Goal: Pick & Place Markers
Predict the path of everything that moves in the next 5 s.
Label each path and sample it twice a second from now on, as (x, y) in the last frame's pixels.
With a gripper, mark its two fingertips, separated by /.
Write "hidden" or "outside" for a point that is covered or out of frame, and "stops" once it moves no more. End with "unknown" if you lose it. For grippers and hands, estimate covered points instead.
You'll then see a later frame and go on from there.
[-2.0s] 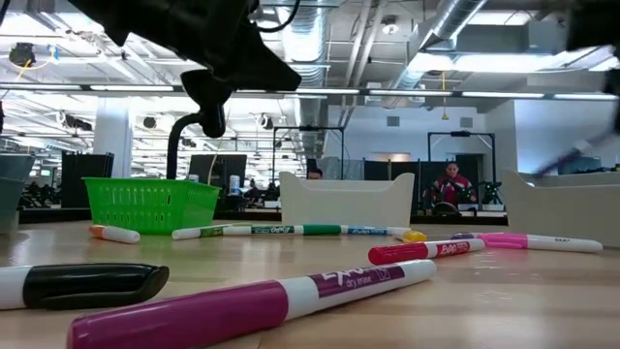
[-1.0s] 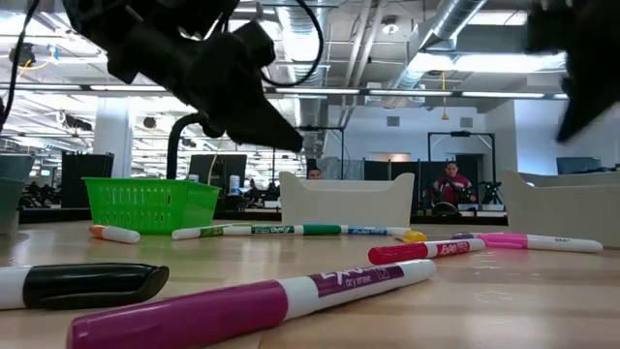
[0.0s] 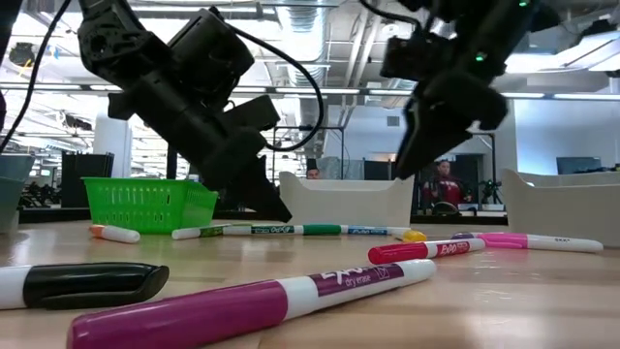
dark green marker: (282, 230) (282, 230) (295, 218) (305, 200) (300, 221) (293, 229) (292, 221) (297, 209) (302, 197) (303, 192) (319, 179)
robot's left gripper: (284, 216)/(288, 218) (279, 232)/(282, 234) (295, 218)/(295, 218) (304, 195)/(305, 194) (309, 190)/(309, 190) (289, 212)/(292, 214) (280, 233)/(284, 235) (279, 227)/(280, 227) (297, 198)/(298, 198) (301, 192)/(302, 192) (303, 188)/(306, 187)
robot's right gripper: (397, 178)/(393, 173) (369, 179)/(370, 174) (327, 150)/(325, 152) (325, 201)/(321, 196) (324, 201)/(321, 198) (325, 203)/(323, 200) (324, 202)/(322, 199) (312, 191)/(311, 188) (318, 197)/(317, 193) (322, 199)/(319, 195) (326, 197)/(324, 195)

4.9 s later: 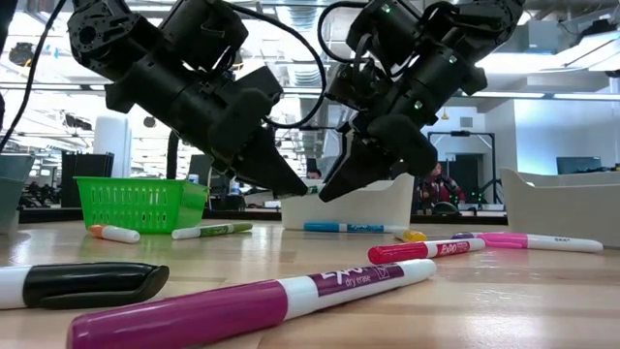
dark green marker: (303, 191) (383, 133) (541, 118) (591, 172) hidden hidden hidden hidden hidden hidden hidden
red marker: (427, 250) (427, 250) (427, 250) (427, 250) (427, 250) (427, 250) (427, 250) (432, 249) (459, 137) (562, 140) hidden
robot's left gripper: (302, 191)/(304, 190) (304, 78)/(310, 68) (298, 82)/(303, 75) (298, 85)/(302, 76) (300, 128)/(301, 116) (315, 149)/(317, 136) (289, 92)/(289, 75) (269, 105)/(268, 90) (268, 109)/(267, 95) (267, 112)/(266, 98) (268, 113)/(267, 101)
robot's right gripper: (321, 198)/(320, 197) (410, 130)/(409, 130) (591, 125)/(591, 128) outside (618, 198)/(618, 198) (488, 83)/(476, 94) (441, 231)/(413, 220) (435, 284)/(424, 278) (420, 134)/(419, 137) (573, 137)/(576, 137) (598, 199)/(602, 197)

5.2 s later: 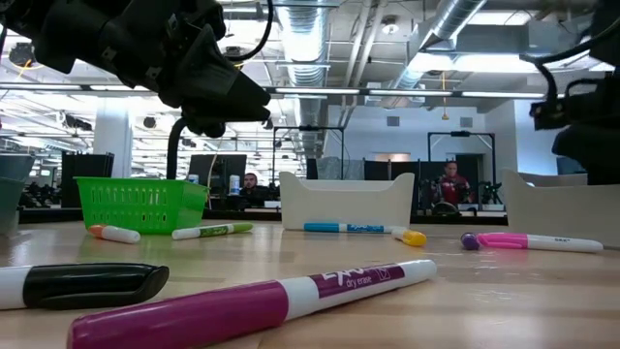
white plastic bin: (347, 203) (347, 203) (347, 203) (346, 203) (346, 203) (347, 203) (344, 203) (339, 203) (333, 203) stops
robot's left gripper: (269, 114)/(268, 100) (270, 111)/(270, 97) (272, 106)/(272, 91) (273, 102)/(274, 86) stops
robot's right gripper: (598, 223)/(602, 221) (569, 201)/(579, 196) (436, 102)/(440, 107) (382, 215)/(388, 213) (367, 220)/(372, 219) (362, 220)/(369, 217) (366, 224)/(370, 220) (363, 236)/(366, 232) (350, 203)/(351, 202) (378, 205)/(379, 202) (383, 227)/(381, 217)

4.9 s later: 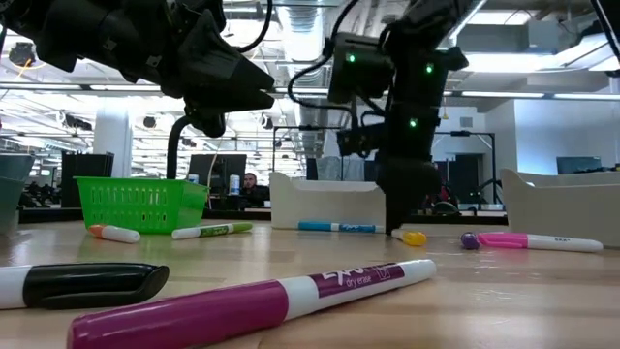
light blue marker: (349, 228) (349, 228) (349, 228) (347, 220) (396, 164) (520, 130) (593, 178) hidden hidden hidden hidden
green plastic basket: (141, 205) (141, 205) (141, 205) (141, 205) (141, 205) (141, 205) (141, 205) (141, 205) (141, 205) (114, 204) (102, 204)
robot's left gripper: (273, 101)/(272, 84) (273, 102)/(273, 86) (272, 105)/(271, 89) (272, 105)/(271, 89) (272, 105)/(271, 89) (271, 105)/(271, 89) (267, 116)/(267, 101) (252, 151)/(258, 139) (233, 190)/(242, 186) (222, 231)/(228, 231) (222, 240)/(224, 242)
robot's right gripper: (389, 235)/(389, 225) (349, 206)/(346, 203) (349, 234)/(347, 231) (349, 240)/(349, 239) (368, 161)/(367, 161) (563, 129)/(563, 130) (606, 201)/(608, 201) (583, 195)/(587, 193) (434, 80)/(437, 84) (382, 73)/(381, 82) (385, 76)/(383, 85)

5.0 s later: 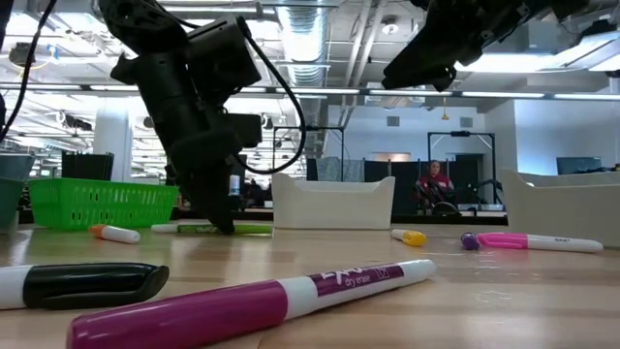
lime green marker: (212, 229) (246, 163) (268, 88) (268, 74) (268, 66) (351, 77) (525, 105) (591, 147) hidden hidden hidden
robot's left gripper: (222, 240)/(224, 242) (267, 159)/(268, 158) (285, 81)/(285, 79) (290, 58)/(290, 55) (291, 56)/(291, 51) (290, 64)/(294, 52) (290, 64)/(293, 54) (291, 67)/(294, 57) (292, 66)/(294, 54) (197, 160)/(182, 157) (136, 208)/(111, 207)
robot's right gripper: (385, 76)/(383, 85) (336, 119)/(336, 125) (291, 49)/(289, 73) (289, 36)/(286, 52) (288, 42)/(287, 46) (350, 59)/(349, 65) (543, 77)/(543, 80) (594, 136)/(595, 137) (599, 167)/(601, 169) (515, 62)/(509, 85) (383, 76)/(387, 86)

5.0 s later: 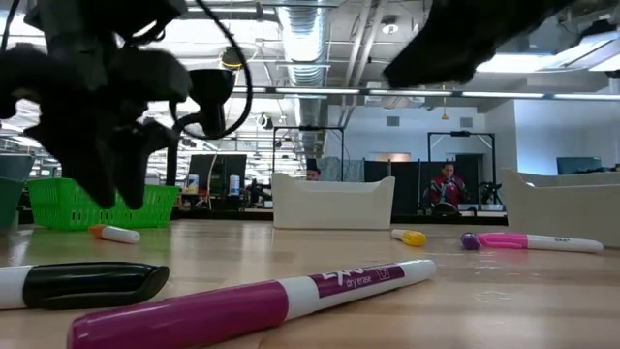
orange-capped marker: (114, 234) (111, 232) (170, 173) (110, 177) hidden hidden hidden hidden hidden hidden hidden
yellow-capped marker: (409, 237) (409, 237) (409, 237) (409, 237) (409, 237) (410, 236) (412, 235) (424, 235) (358, 135) (312, 18) (284, 30)
pink-capped marker: (538, 242) (538, 242) (538, 242) (538, 242) (538, 242) (538, 242) (538, 242) (555, 243) stops
purple-capped marker: (470, 240) (470, 240) (470, 240) (470, 240) (470, 240) (470, 240) (470, 240) (487, 241) stops
robot's left gripper: (136, 208)/(111, 207) (108, 244)/(91, 246) (167, 176)/(165, 176) (106, 180)/(107, 180) (105, 196)/(111, 197) (210, 99)/(211, 87) (211, 124)/(213, 116) (212, 123)/(214, 115) (222, 112)/(224, 102) (279, 67)/(281, 55) (285, 50)/(289, 33)
robot's right gripper: (383, 76)/(387, 86) (365, 129)/(368, 135) (363, 123)/(366, 130) (362, 123)/(365, 130) (362, 121)/(364, 128) (372, 138)/(377, 148) (394, 221)/(401, 223) (393, 254)/(398, 251) (323, 155)/(324, 157) outside (265, 2)/(265, 4)

